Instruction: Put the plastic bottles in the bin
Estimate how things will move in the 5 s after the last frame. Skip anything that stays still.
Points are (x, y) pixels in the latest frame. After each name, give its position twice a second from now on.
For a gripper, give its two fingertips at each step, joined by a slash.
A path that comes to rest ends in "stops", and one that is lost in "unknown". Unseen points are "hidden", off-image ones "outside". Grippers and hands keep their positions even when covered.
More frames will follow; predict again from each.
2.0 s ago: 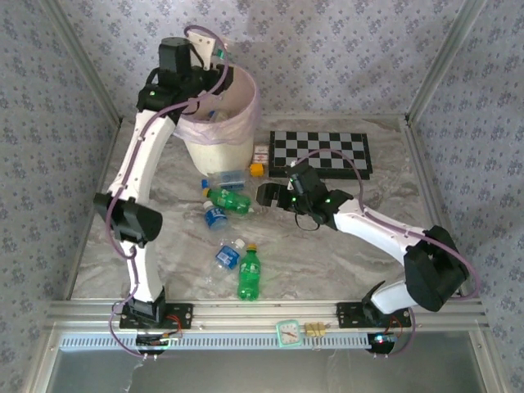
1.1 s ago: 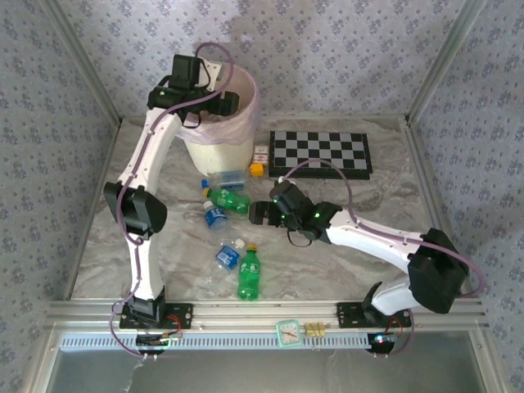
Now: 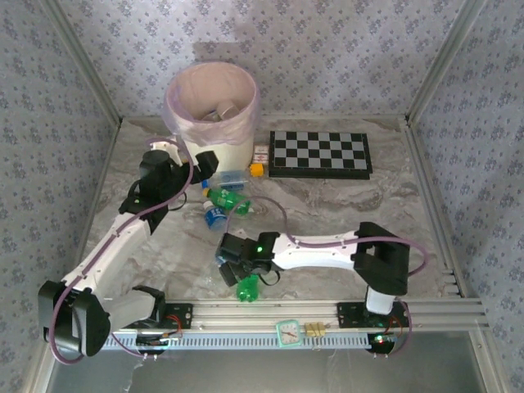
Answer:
green bottle with yellow cap: (249, 274) (256, 273) (259, 250) (256, 194) (253, 138) (244, 100) (227, 86) (218, 95) (210, 104) (200, 113) (199, 114)
robot's left gripper: (189, 162)/(212, 154) (190, 160)/(213, 152) (190, 161)/(213, 152) (181, 171)/(206, 161) (176, 178)/(201, 168) (177, 184)/(201, 173) (181, 187)/(204, 176) (183, 188)/(206, 177) (184, 189)/(207, 179) (184, 191)/(208, 180) (193, 194)/(216, 185)
robot's right gripper: (231, 273)/(256, 258) (241, 274)/(265, 261) (254, 269)/(270, 262) (258, 236)/(274, 232) (252, 147)/(269, 145) (232, 88)/(250, 84) (215, 73)/(232, 69) (207, 90)/(223, 85) (198, 94)/(225, 83) (203, 90)/(233, 77) (239, 120)/(270, 111)

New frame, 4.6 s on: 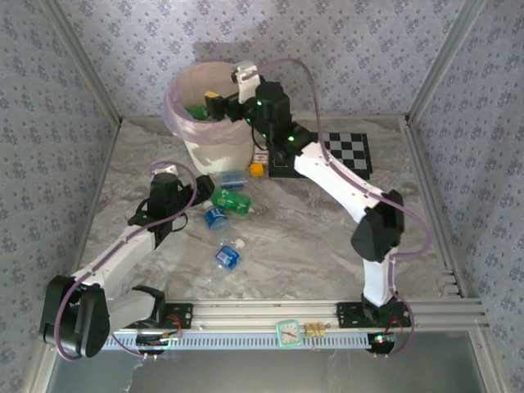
blue-label bottle with white cap: (225, 261) (225, 261) (225, 261) (225, 261) (225, 261) (228, 259) (240, 241) (240, 194) (233, 152) (218, 112) (209, 91)
blue-label bottle with white cap: (217, 221) (217, 221) (217, 221) (216, 221) (212, 220) (205, 221) stops
robot's left gripper: (184, 191)/(208, 180) (198, 196)/(221, 188) (210, 210)/(236, 209) (216, 247)/(241, 253) (218, 261)/(238, 268) (222, 262)/(237, 267) (238, 237)/(251, 244) (237, 195)/(251, 205) (223, 128)/(241, 136) (199, 85)/(216, 90) (203, 89)/(220, 92)
robot's right gripper: (210, 93)/(241, 80) (246, 129)/(276, 123) (267, 162)/(296, 161) (267, 162)/(296, 163) (269, 163)/(298, 165) (270, 163)/(298, 165) (272, 164)/(300, 167) (277, 167)/(305, 171) (280, 171)/(308, 175) (283, 171)/(311, 176) (287, 172)/(314, 177)

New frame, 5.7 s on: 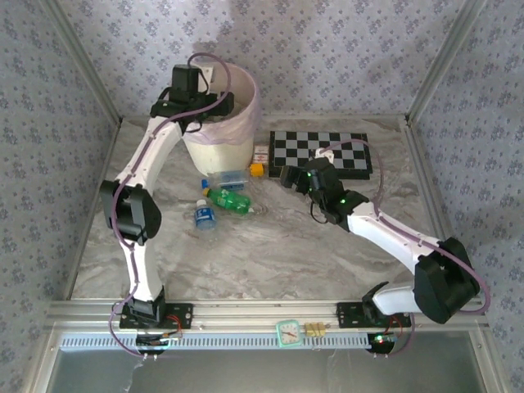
blue-label bottle with white cap: (206, 221) (205, 221) (205, 221) (205, 221) (208, 220) (209, 220) (203, 217) (188, 189) (164, 133) (193, 86) (208, 90)
robot's left gripper: (201, 97)/(228, 99) (183, 96)/(214, 96) (176, 147)/(204, 140) (188, 207)/(215, 199) (195, 232)/(222, 227) (199, 235)/(221, 231) (200, 232)/(216, 229) (179, 208)/(193, 202) (160, 141)/(176, 135) (185, 87)/(203, 87) (202, 100)/(218, 101)
robot's right gripper: (289, 170)/(316, 176) (287, 171)/(315, 177) (282, 175)/(309, 181) stops

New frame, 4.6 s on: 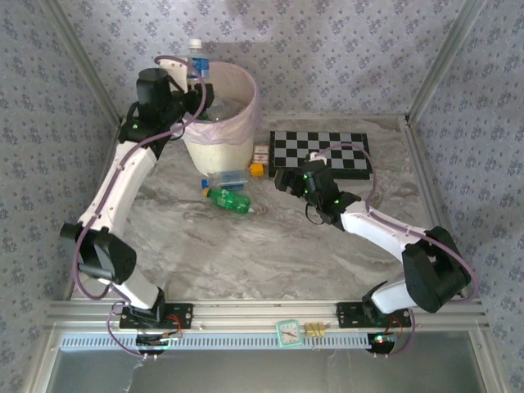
blue-label bottle with white cap: (199, 77) (210, 93) (225, 104) (224, 111) stops
green bottle with yellow cap: (228, 200) (228, 200) (228, 200) (228, 200) (228, 200) (228, 200) (226, 201) (225, 202) (222, 193) (218, 173) (214, 171)
robot's left gripper: (191, 85)/(208, 86) (203, 101)/(219, 102) (194, 99)/(222, 100) (168, 118)/(198, 113) (158, 173)/(181, 156) (168, 196)/(185, 175) (173, 197)/(188, 176) (174, 196)/(189, 176) (170, 184)/(184, 163) (192, 170)/(206, 153) (204, 167)/(215, 156)
robot's right gripper: (282, 175)/(308, 180) (283, 176)/(309, 182) (281, 177)/(306, 182) (245, 185)/(270, 180) (226, 199)/(249, 186) (225, 209)/(247, 195) (223, 216)/(241, 202) (226, 215)/(238, 206) (222, 202)/(235, 191) (217, 187)/(229, 178) (216, 189)/(227, 181)

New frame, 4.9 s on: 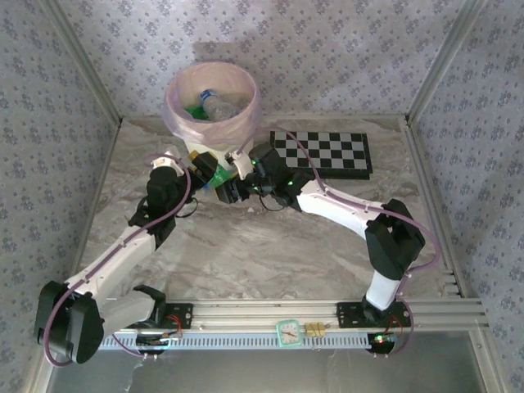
green bottle with yellow cap: (215, 172) (214, 169) (211, 136) (199, 89) (193, 73) (196, 92) (196, 103) (196, 103) (196, 103) (196, 102) (198, 99)
robot's left gripper: (202, 168)/(213, 156) (209, 166)/(218, 157) (207, 140)/(218, 133) (188, 70)/(203, 67) (188, 67)/(205, 65) (189, 92)/(212, 91) (183, 92)/(212, 93) (180, 161)/(204, 155) (196, 177)/(220, 174) (212, 170)/(235, 174) (217, 172)/(240, 177)
robot's right gripper: (216, 190)/(228, 181) (215, 188)/(227, 179) (218, 192)/(237, 177) (237, 189)/(258, 176) (246, 186)/(270, 174) (248, 184)/(273, 173) (248, 186)/(272, 175) (242, 186)/(266, 177) (238, 183)/(262, 174) (240, 184)/(265, 176) (244, 183)/(268, 175)

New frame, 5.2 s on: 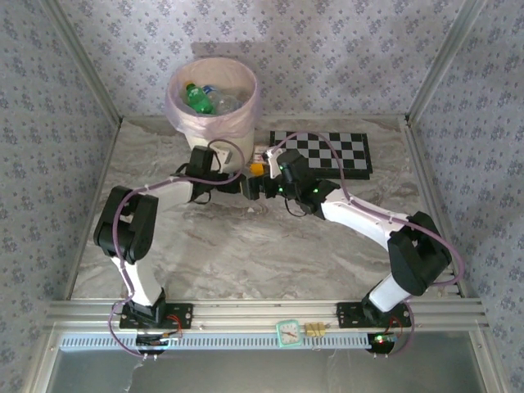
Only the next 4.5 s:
clear bottle with blue cap: (228, 180) (234, 182) (240, 184) (244, 188) (242, 189) (239, 145) (222, 94) (208, 79) (208, 86) (212, 87)
robot's left gripper: (219, 175)/(242, 180) (230, 188)/(253, 194) (233, 184)/(255, 191) (241, 187)/(253, 192) (236, 191)/(249, 195) (233, 145)/(247, 151) (215, 75)/(231, 81) (189, 72)/(205, 76) (192, 83)/(214, 89) (190, 81)/(216, 85)
robot's right gripper: (245, 183)/(269, 175) (248, 185)/(273, 177) (254, 184)/(279, 177) (256, 183)/(282, 177) (274, 175)/(300, 173) (291, 174)/(316, 178) (297, 178)/(322, 183) (302, 178)/(327, 184) (307, 177)/(332, 183) (308, 177)/(333, 184)

